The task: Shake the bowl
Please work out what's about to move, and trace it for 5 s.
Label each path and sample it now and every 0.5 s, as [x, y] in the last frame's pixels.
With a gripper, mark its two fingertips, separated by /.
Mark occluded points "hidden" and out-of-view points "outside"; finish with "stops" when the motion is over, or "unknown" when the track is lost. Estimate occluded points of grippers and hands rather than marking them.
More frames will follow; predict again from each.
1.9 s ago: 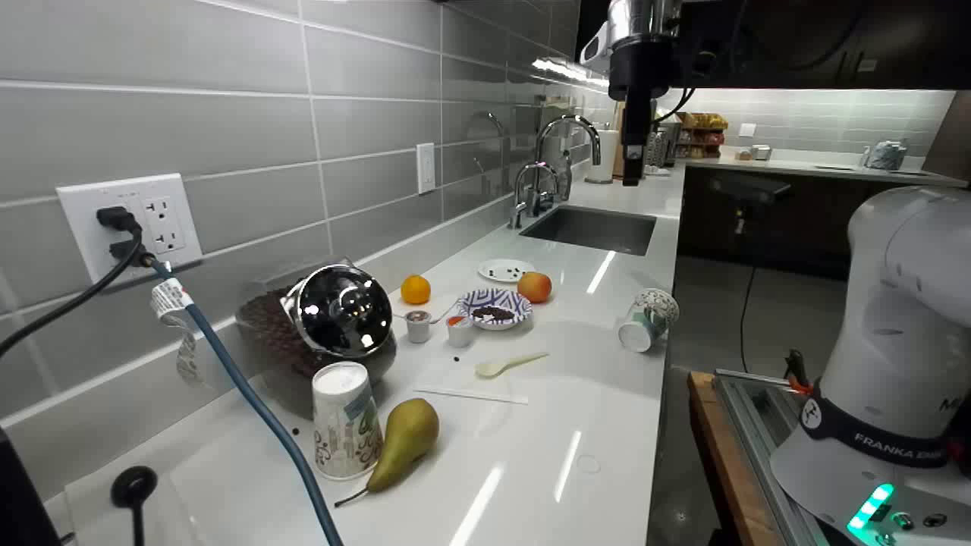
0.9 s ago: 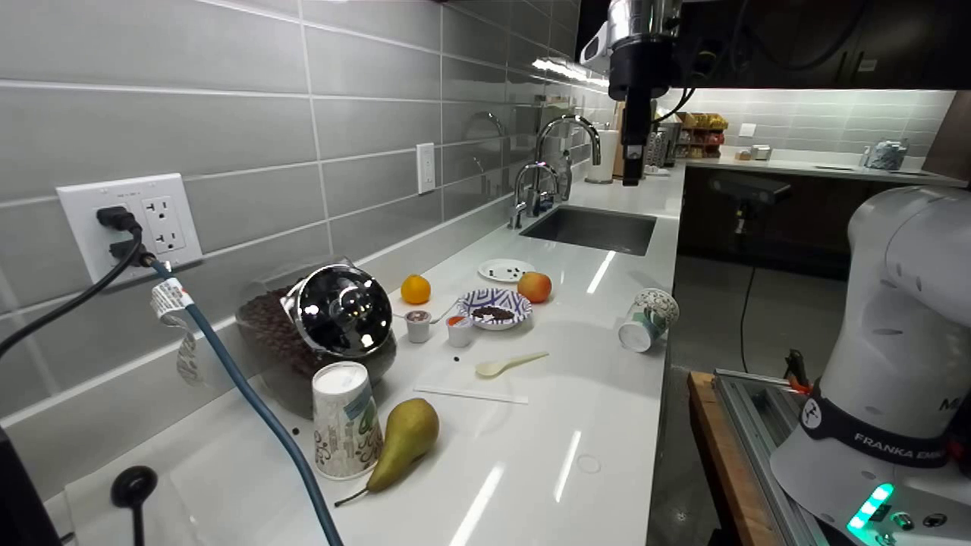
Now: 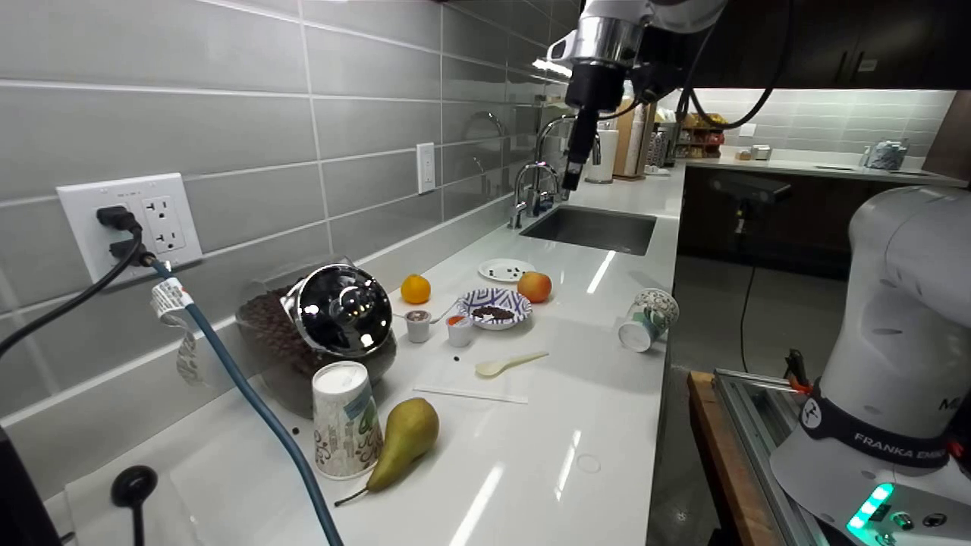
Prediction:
blue and white patterned bowl: [495, 311] [495, 311] [495, 311] [495, 311] [495, 311] [495, 311] [495, 311] [493, 312] [495, 309] [504, 298] [511, 278]
gripper: [568, 186]/[568, 190] [538, 214]/[542, 225] [537, 216]/[541, 225] [522, 235]/[527, 241] [497, 256]/[503, 264] [487, 277]/[493, 284] [481, 295]/[484, 300] [481, 303]/[485, 307] [486, 305]/[487, 305] [491, 296]/[492, 296] [503, 274]/[504, 274]

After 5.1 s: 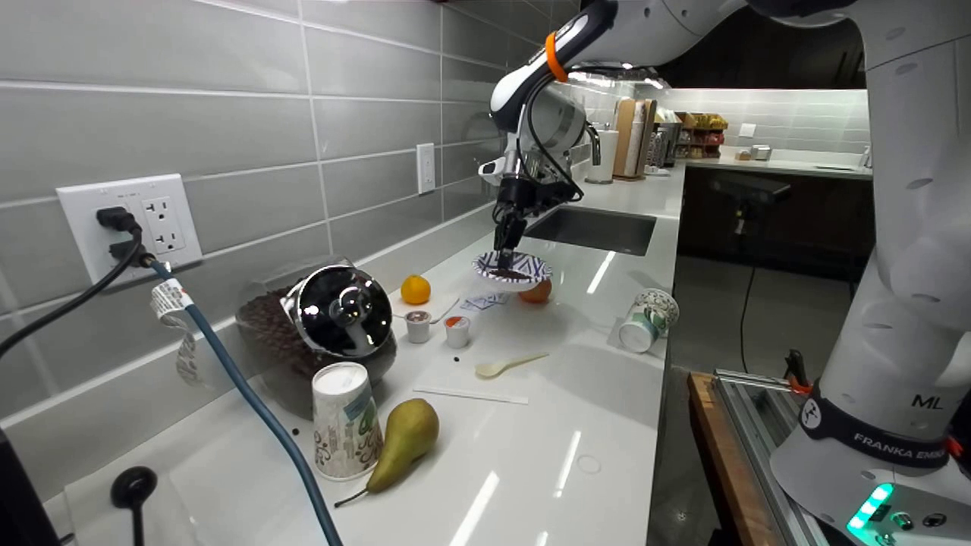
blue and white patterned bowl: [513, 271] [517, 271] [519, 271] [516, 268] [518, 263] [518, 260] [512, 245] [515, 250] [519, 262] stops
gripper: [502, 269]/[502, 269] [506, 269]/[507, 269] [511, 271]/[512, 271] [508, 268]/[508, 268] [506, 259]/[506, 259] [512, 260]/[512, 260] [514, 252]/[514, 252] [514, 253]/[514, 253] [509, 260]/[509, 260] [512, 264]/[512, 263] [515, 265]/[516, 265]

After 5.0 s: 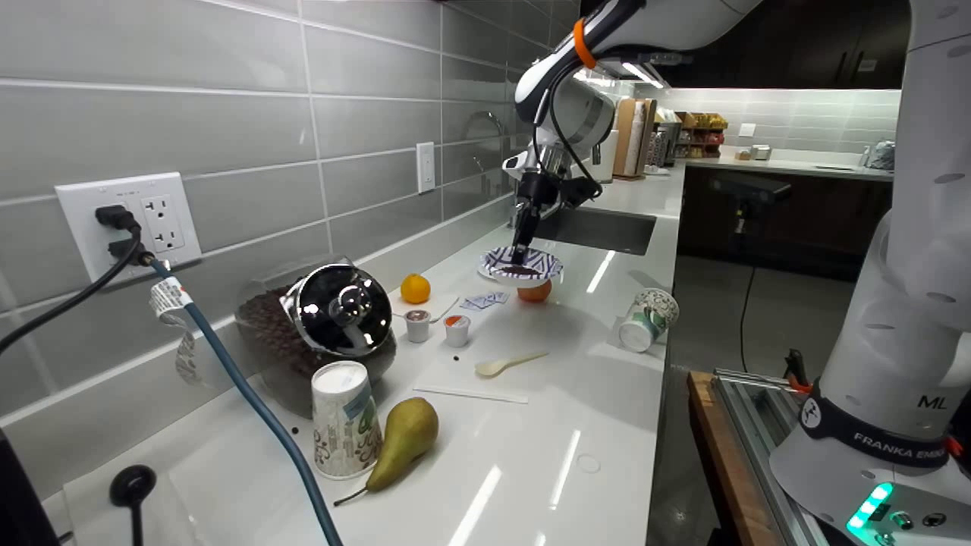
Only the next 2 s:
blue and white patterned bowl: [520, 267] [521, 271] [522, 284] [520, 313] [520, 325]
gripper: [515, 265]/[516, 265] [518, 265]/[518, 265] [516, 280]/[516, 280] [513, 307]/[514, 307] [518, 289]/[523, 291]

